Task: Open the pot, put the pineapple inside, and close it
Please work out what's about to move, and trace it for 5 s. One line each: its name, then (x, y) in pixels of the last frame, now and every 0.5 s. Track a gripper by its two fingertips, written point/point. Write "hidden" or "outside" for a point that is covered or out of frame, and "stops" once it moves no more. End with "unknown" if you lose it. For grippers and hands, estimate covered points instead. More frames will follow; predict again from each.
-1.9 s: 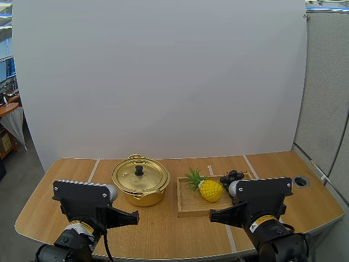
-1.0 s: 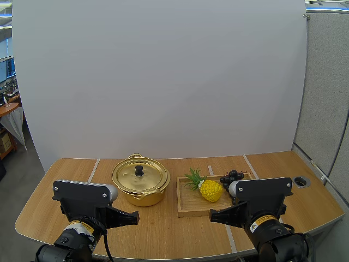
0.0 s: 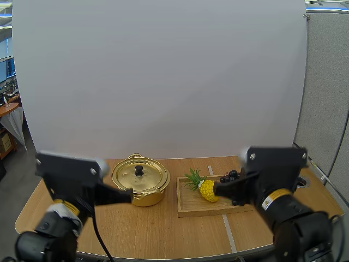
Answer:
gold pot lid with black knob: (140, 175) (140, 175) (140, 175) (140, 175) (140, 175) (140, 175) (140, 175) (140, 175) (141, 174) (136, 146) (111, 67)
robot's left gripper: (100, 156)/(100, 156) (92, 140)/(92, 140) (113, 140)/(113, 140) (119, 146)/(122, 146) (109, 144)/(133, 149) (126, 151)/(145, 161) (132, 159)/(149, 168) (133, 164)/(149, 173) (140, 167)/(146, 170) (139, 137)/(146, 141) (113, 55)/(122, 59)
robot's right gripper: (247, 165)/(247, 165) (252, 150)/(252, 150) (236, 173)/(236, 173) (231, 172)/(233, 172) (218, 174)/(245, 170) (217, 173)/(244, 170) (216, 168)/(243, 166) (216, 168)/(243, 166) (216, 168)/(243, 166) (216, 168)/(243, 166) (215, 171)/(240, 163)

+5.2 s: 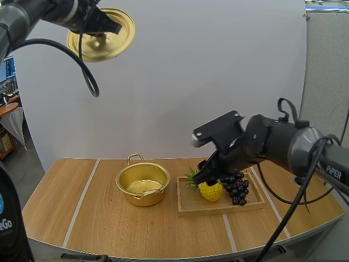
gold pot lid with black knob: (101, 35) (97, 38) (98, 45) (98, 47) (99, 48) (99, 49) stops
yellow toy pineapple: (207, 188) (207, 188) (207, 188) (207, 188) (207, 188) (207, 188) (204, 175) (200, 163) (187, 156) (160, 159) (143, 168)
robot's left gripper: (93, 22)/(103, 26) (88, 23)/(98, 26) (91, 33)/(100, 36) (92, 36)/(101, 39) (92, 37)/(101, 40) stops
robot's right gripper: (202, 176)/(225, 164) (186, 174)/(206, 162) (202, 179)/(221, 170) (200, 188)/(217, 177) (202, 190)/(220, 179) (202, 197)/(219, 187) (201, 202)/(218, 193) (200, 197)/(216, 190) (172, 156)/(188, 147) (138, 155)/(154, 144) (139, 182)/(154, 172)

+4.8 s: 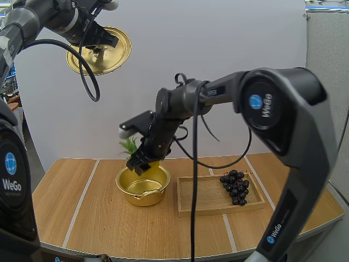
gold pot lid with black knob: (99, 51) (99, 51) (99, 51) (99, 51) (98, 49) (97, 45) (99, 49) (108, 73) (118, 104) (129, 136) (139, 167)
yellow toy pineapple: (143, 160) (144, 180) (144, 182) (144, 185) stops
robot's left gripper: (93, 39)/(102, 42) (93, 39)/(102, 42) (93, 39)/(102, 42) (93, 39)/(102, 42) (92, 36)/(101, 39) (91, 33)/(100, 36) (91, 34)/(101, 37) (100, 48)/(109, 51) (116, 115)/(123, 119) (135, 142)/(141, 145) (138, 157)/(143, 161)
robot's right gripper: (138, 172)/(153, 162) (140, 192)/(154, 182) (139, 194)/(154, 185) (136, 194)/(153, 184) (134, 174)/(152, 162) (151, 165)/(171, 149) (177, 167)/(183, 162) (200, 151)/(200, 151) stops

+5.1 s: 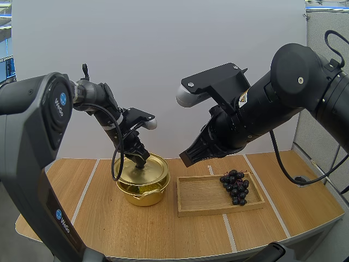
gold pot lid with black knob: (141, 169) (143, 174) (144, 174) (145, 174) stops
robot's left gripper: (139, 158)/(144, 162) (142, 164)/(147, 167) (142, 165)/(147, 168) (143, 167)/(148, 170) (141, 169)/(146, 172) (141, 167)/(149, 172) (132, 94)/(148, 107) (111, 27)/(133, 48) (97, 0)/(118, 11) (103, 30)/(103, 30) (89, 46)/(89, 46)
robot's right gripper: (201, 149)/(201, 149) (200, 147)/(200, 147) (200, 147)/(200, 147) (199, 145)/(199, 145) (199, 144)/(199, 144) (199, 144)/(199, 144) (199, 143)/(199, 143) (199, 143)/(199, 143) (196, 143)/(196, 143) (196, 131)/(196, 131) (245, 86)/(245, 86)

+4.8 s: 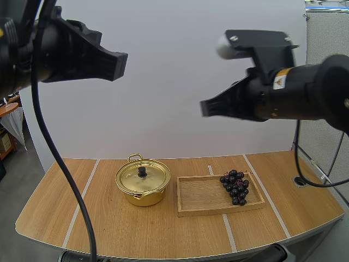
robot's left gripper: (95, 42)/(95, 42) (73, 47)/(73, 47) (75, 66)/(75, 66) (92, 118)/(93, 118) (97, 168)/(97, 168) (109, 189)/(109, 189) (106, 195)/(106, 195) (106, 196)/(106, 196) (104, 191)/(104, 191) stops
robot's right gripper: (224, 105)/(224, 105) (282, 50)/(282, 50) (278, 78)/(278, 78) (254, 127)/(254, 127) (242, 180)/(242, 180) (242, 201)/(242, 201) stops

